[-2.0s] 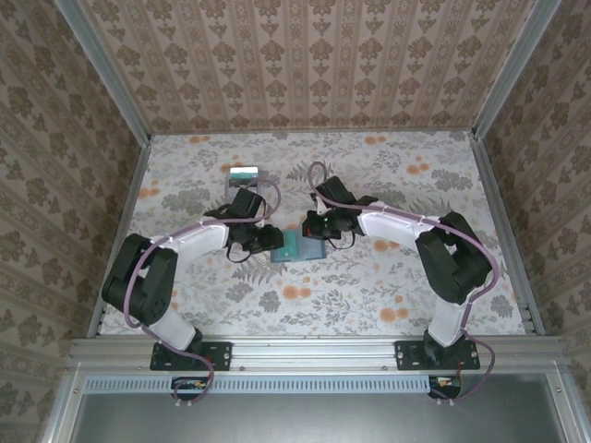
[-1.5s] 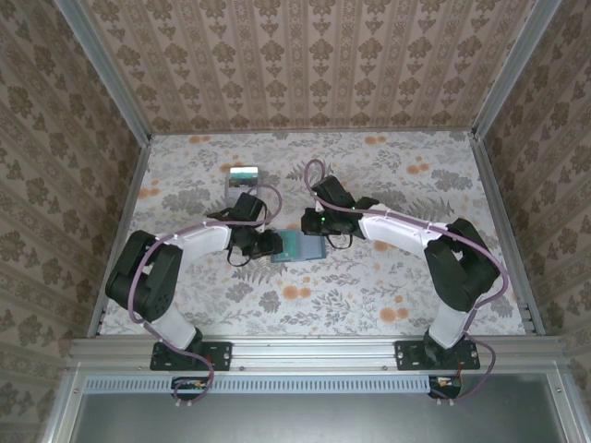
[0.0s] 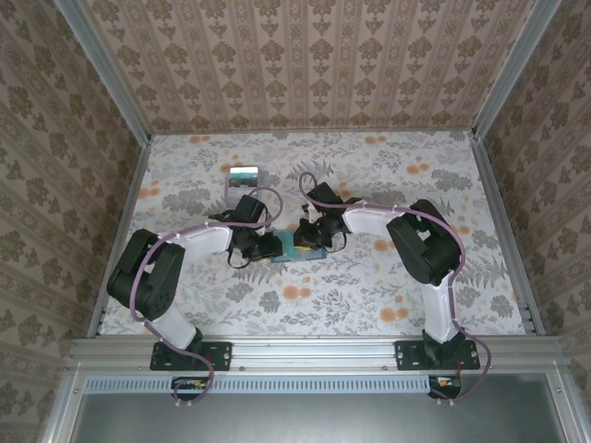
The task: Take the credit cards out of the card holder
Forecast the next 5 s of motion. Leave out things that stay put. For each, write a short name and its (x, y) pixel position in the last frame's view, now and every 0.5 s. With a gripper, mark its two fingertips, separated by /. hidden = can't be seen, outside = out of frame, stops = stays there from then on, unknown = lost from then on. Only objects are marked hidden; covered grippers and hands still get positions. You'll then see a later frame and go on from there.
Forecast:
teal credit card: (285, 245) (285, 244) (285, 244) (286, 244) (286, 244) (287, 244) (292, 243) (291, 243) (294, 243) (302, 241) (307, 236)
robot's right gripper: (295, 246)/(298, 247) (293, 245)/(296, 246) (293, 240)/(297, 241) (292, 240)/(296, 241) (291, 241)/(294, 242) (295, 240)/(295, 240) (303, 236)/(305, 237) (297, 240)/(301, 241) (296, 242)/(299, 243) (302, 242)/(303, 242) (316, 236)/(317, 236)

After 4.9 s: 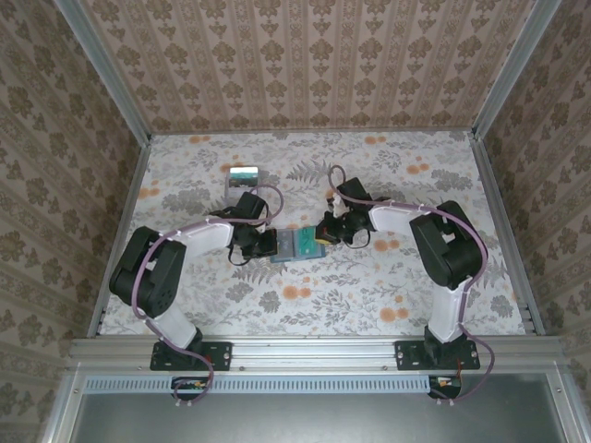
teal credit card: (307, 240) (307, 218) (299, 202) (293, 193) (293, 194) (293, 195) (292, 198) (280, 197) (253, 184) (243, 173) (243, 174)
robot's left gripper: (274, 252)/(274, 252) (269, 224)/(279, 219) (279, 201)/(282, 197) (282, 200)/(285, 197) (277, 202)/(281, 196) (282, 201)/(286, 196) (287, 198)/(287, 198) (277, 196)/(277, 196) (248, 187)/(248, 187) (234, 166)/(234, 166) (232, 166)/(233, 166)
robot's right gripper: (315, 239)/(316, 239) (315, 219)/(316, 219) (303, 195)/(304, 195) (301, 190)/(301, 191) (302, 192)/(302, 192) (301, 193)/(301, 193) (302, 195)/(303, 197) (305, 196)/(315, 202) (314, 190)/(335, 195) (334, 194)/(358, 191) (338, 192)/(363, 188)

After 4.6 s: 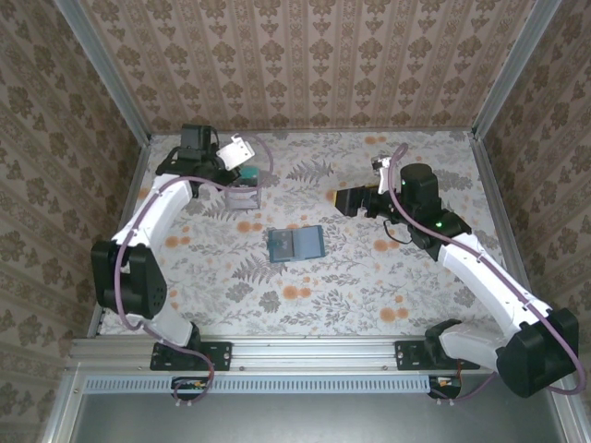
robot's left gripper: (235, 165)/(235, 165) (233, 166)/(233, 166) (238, 168)/(238, 168) (243, 175)/(243, 175) (242, 170)/(242, 175) (240, 162)/(243, 173) (211, 126)/(240, 145) (180, 166)/(209, 156) (231, 221)/(248, 212) (265, 249)/(281, 242) (273, 248)/(289, 242)
robot's right gripper: (335, 194)/(360, 190) (338, 193)/(364, 189) (336, 193)/(362, 190) (335, 193)/(361, 191) (335, 193)/(361, 191) (336, 193)/(361, 192) (343, 185)/(369, 192) (340, 186)/(362, 200) (321, 228)/(326, 229) (319, 243)/(319, 243) (322, 243)/(322, 243)

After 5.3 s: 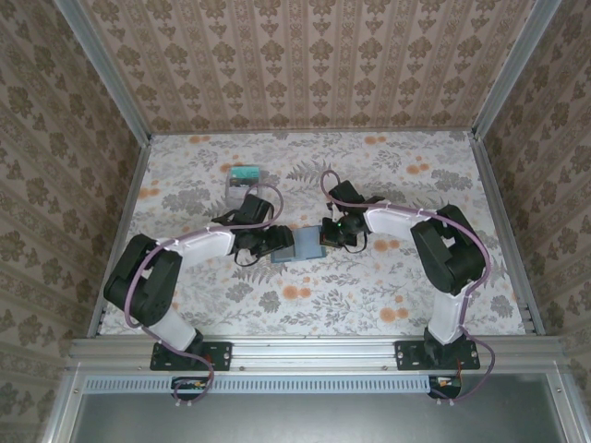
robot's left gripper: (274, 248)/(290, 242) (275, 249)/(291, 244) (280, 249)/(297, 244) (286, 250)/(304, 246) (281, 252)/(299, 248) (277, 252)/(296, 249) (277, 255)/(295, 251) (286, 254)/(304, 251) (290, 247)/(310, 244) (306, 240)/(322, 238) (284, 246)/(287, 245)
robot's right gripper: (323, 243)/(323, 244) (323, 244)/(324, 245) (323, 245)/(324, 245) (323, 245)/(324, 245) (323, 245)/(324, 245) (323, 245)/(323, 245) (323, 245)/(323, 245) (323, 245)/(323, 245) (323, 245)/(323, 245) (328, 242)/(328, 242) (308, 230)/(312, 231)

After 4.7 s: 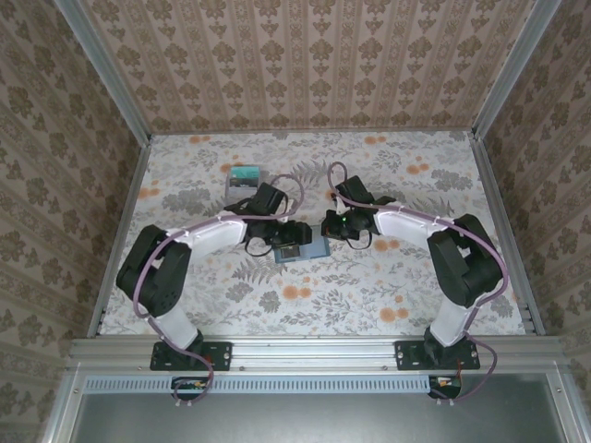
black credit card: (290, 245) (290, 245) (290, 245) (290, 245) (291, 245) (293, 244) (295, 244) (307, 239) (312, 226) (309, 205) (299, 196)
robot's left gripper: (295, 243)/(310, 240) (282, 247)/(282, 247) (280, 253)/(280, 253) (280, 253)/(280, 253) (280, 254)/(280, 253) (280, 253)/(280, 253) (280, 254)/(280, 254) (280, 254)/(280, 254) (275, 247)/(284, 244) (281, 212)/(291, 204) (290, 204)/(296, 198)
robot's right gripper: (323, 233)/(324, 234) (301, 236)/(304, 237) (298, 242)/(302, 244) (297, 245)/(300, 246) (298, 244)/(298, 245) (306, 241)/(308, 242) (301, 246)/(305, 247) (310, 244)/(311, 244) (323, 229)/(324, 229) (317, 207)/(318, 207) (308, 196)/(308, 196)

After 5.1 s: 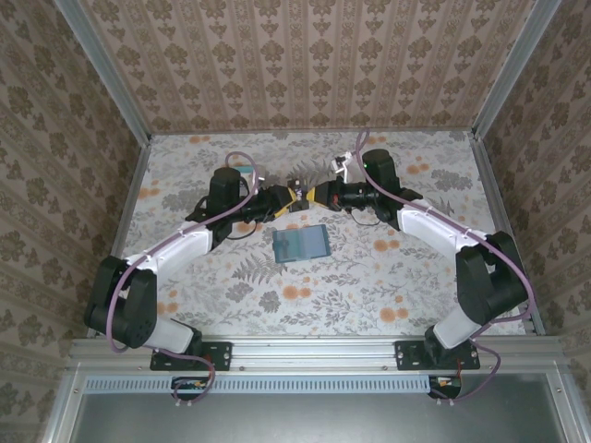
black credit card: (297, 195) (297, 197) hidden hidden hidden hidden hidden hidden hidden (244, 183) (244, 183)
robot's left gripper: (291, 203)/(296, 198) (293, 199)/(294, 199) (278, 204)/(278, 204) (234, 199)/(234, 199) (229, 202)/(229, 202) (233, 190)/(233, 190) (236, 182)/(236, 182) (238, 184)/(238, 185) (238, 170)/(239, 182) (227, 146)/(242, 174) (171, 128)/(208, 136)
robot's right gripper: (308, 197)/(308, 197) (306, 202)/(308, 203) (311, 200)/(322, 206) (317, 199)/(329, 204) (316, 199)/(337, 206) (318, 198)/(340, 206) (317, 195)/(339, 203) (317, 195)/(339, 203) (316, 196)/(339, 205) (316, 196)/(339, 206) (308, 203)/(332, 210)

